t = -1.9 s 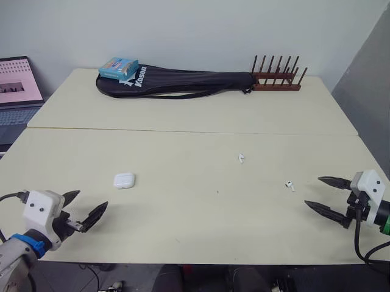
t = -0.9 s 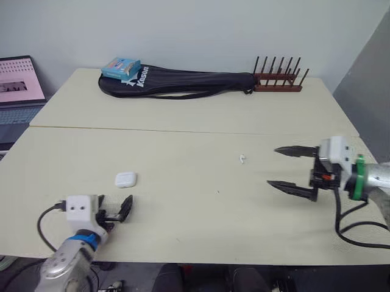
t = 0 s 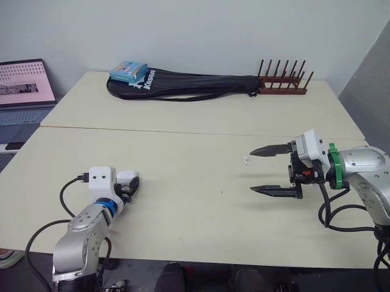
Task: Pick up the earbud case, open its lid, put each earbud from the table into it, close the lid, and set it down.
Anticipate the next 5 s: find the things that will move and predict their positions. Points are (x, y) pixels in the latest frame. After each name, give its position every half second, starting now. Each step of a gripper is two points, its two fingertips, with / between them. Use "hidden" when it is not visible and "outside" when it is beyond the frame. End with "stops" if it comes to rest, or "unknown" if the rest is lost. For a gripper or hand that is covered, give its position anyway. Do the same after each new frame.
white earbud case: (127, 179) (169, 192) (221, 200) (225, 197) (228, 195) (235, 193) (245, 193) (244, 193) (240, 194) (226, 193) (225, 193)
left gripper: (115, 179)/(138, 177) (158, 188)/(179, 197) (220, 187)/(228, 212) (225, 185)/(229, 211) (228, 182)/(231, 210) (222, 180)/(228, 209) (218, 180)/(225, 206) (229, 184)/(234, 202) (234, 187)/(238, 199) (222, 190)/(225, 199) (221, 190)/(225, 199)
right gripper: (250, 153)/(250, 188) (256, 173)/(255, 206) (237, 195)/(230, 213) (229, 196)/(224, 209) (225, 196)/(220, 206) (235, 192)/(230, 204) (248, 187)/(244, 201) (247, 188)/(244, 202) (247, 184)/(244, 200) (249, 166)/(250, 192) (238, 163)/(239, 193)

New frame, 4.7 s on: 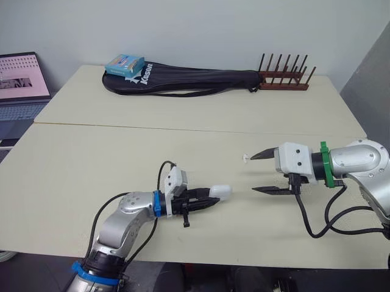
white earbud case: (220, 193) (229, 193) (229, 193) (198, 167) (178, 166) (183, 169) (194, 170) (197, 171) (199, 173) (201, 175) (202, 178)
white earbud: (246, 158) (246, 158) hidden (247, 159) (245, 159) (245, 159) (247, 159) (248, 163) (250, 168) (287, 211) (309, 229)
left gripper: (216, 190)/(220, 199) (224, 190)/(228, 200) (223, 193)/(227, 203) (194, 171)/(200, 176) (175, 170)/(181, 175) (179, 172)/(186, 177) (190, 174)/(196, 179) (193, 175)/(198, 181) (195, 176)/(201, 182) (196, 178)/(202, 184) (197, 181)/(204, 187)
right gripper: (250, 158)/(252, 189) (229, 167)/(230, 196) (232, 161)/(232, 190) (284, 160)/(275, 186) (340, 191)/(320, 212) (323, 180)/(302, 199) (265, 156)/(242, 166) (257, 160)/(242, 168) (250, 165)/(242, 169) (279, 208)/(280, 216) (300, 226)/(303, 235)

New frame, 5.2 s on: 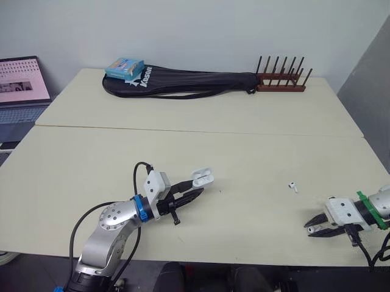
white earbud: (314, 229) (317, 232) (316, 231) (314, 223) (313, 217) (312, 217) (312, 216) (313, 216) (313, 217) (315, 217) (319, 215)
right gripper: (304, 226)/(308, 235) (307, 218)/(317, 243) (307, 207)/(314, 231) (307, 206)/(315, 230) (310, 208)/(316, 227) (317, 217)/(315, 221) (313, 216)/(313, 220) (313, 214)/(312, 218) (312, 213)/(311, 216) (315, 210)/(313, 215) (323, 207)/(319, 217)

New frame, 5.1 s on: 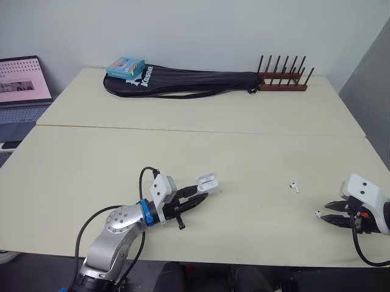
white earbud case: (207, 184) (209, 184) (210, 184) (210, 185) (210, 187) (210, 187) (210, 188) (210, 188) (210, 188) (210, 189) (214, 174)
white earbud: (319, 215) (319, 215) (319, 214) (323, 218) (327, 227) (326, 229) (324, 230) (323, 230) (322, 230) (321, 229) (269, 189)
left gripper: (202, 187)/(208, 194) (204, 187)/(210, 194) (205, 187)/(211, 193) (205, 188)/(211, 194) (205, 190)/(211, 196) (205, 190)/(211, 197) (205, 191)/(211, 197) (205, 191)/(211, 197) (205, 191)/(211, 197) (205, 192)/(211, 198) (210, 177)/(216, 183)
right gripper: (324, 206)/(320, 217) (323, 199)/(316, 219) (319, 200)/(314, 218) (317, 214)/(318, 222) (320, 223)/(323, 233) (318, 223)/(322, 236) (317, 223)/(321, 238) (316, 223)/(320, 238) (317, 224)/(319, 236) (317, 225)/(318, 234) (266, 185)/(264, 191)

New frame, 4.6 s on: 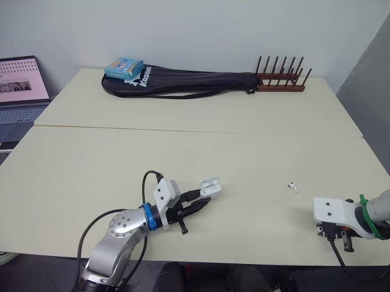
white earbud case: (210, 189) (214, 171) (217, 159) (216, 157) (215, 155) (215, 155) (208, 155) (206, 157) (205, 159) (205, 160) (203, 166)
white earbud: (321, 229) (256, 178) (216, 149) (214, 152) (213, 156) (212, 157) (205, 158) (204, 160) (203, 162) (202, 163) (200, 169)
white earbud: (293, 187) hidden hidden hidden (295, 187) hidden (295, 187) (296, 188) (296, 188) (300, 192) (322, 221)
left gripper: (205, 192)/(211, 198) (211, 173)/(218, 179) (214, 162)/(221, 168) (213, 161)/(219, 167) (212, 159)/(218, 165) (211, 158)/(218, 164) (204, 159)/(211, 164) (202, 161)/(209, 166) (202, 162)/(209, 168) (201, 164)/(208, 169) (199, 170)/(206, 175)
right gripper: (317, 226)/(318, 234) (254, 174)/(251, 181) (216, 144)/(210, 151) (216, 147)/(209, 155) (217, 149)/(208, 158) (241, 146)/(230, 157) (321, 180)/(303, 195) (322, 176)/(301, 192) (306, 176)/(287, 188) (299, 187)/(292, 192) (315, 217)/(315, 224)

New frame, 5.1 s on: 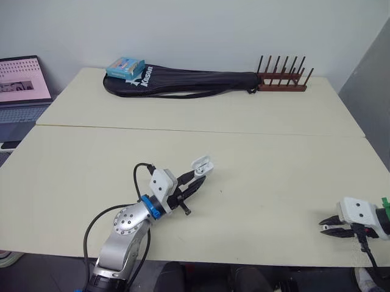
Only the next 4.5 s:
white earbud case: (202, 167) (201, 168) (200, 170) (200, 173) (200, 174) (203, 172) (217, 166) (222, 161) stops
white earbud: (200, 170) (198, 171) (197, 173) (198, 176) (198, 177) (201, 175) (214, 168) (219, 163) stops
white earbud: (328, 228) (330, 229) (331, 231) (331, 230) (330, 229) (313, 217) (255, 168) (229, 154) (228, 160) (229, 162)
left gripper: (199, 171)/(206, 176) (197, 172)/(204, 177) (196, 174)/(203, 178) (197, 177)/(204, 182) (197, 178)/(204, 182) (200, 176)/(206, 181) (213, 169)/(220, 175) (218, 165)/(226, 171) (218, 167)/(225, 173) (218, 167)/(225, 174)
right gripper: (319, 224)/(321, 232) (317, 221)/(322, 235) (318, 219)/(324, 238) (331, 220)/(330, 237) (327, 225)/(326, 235) (308, 213)/(308, 221) (252, 163)/(250, 171) (227, 148)/(224, 156) (227, 154)/(223, 162) (256, 145)/(248, 164)

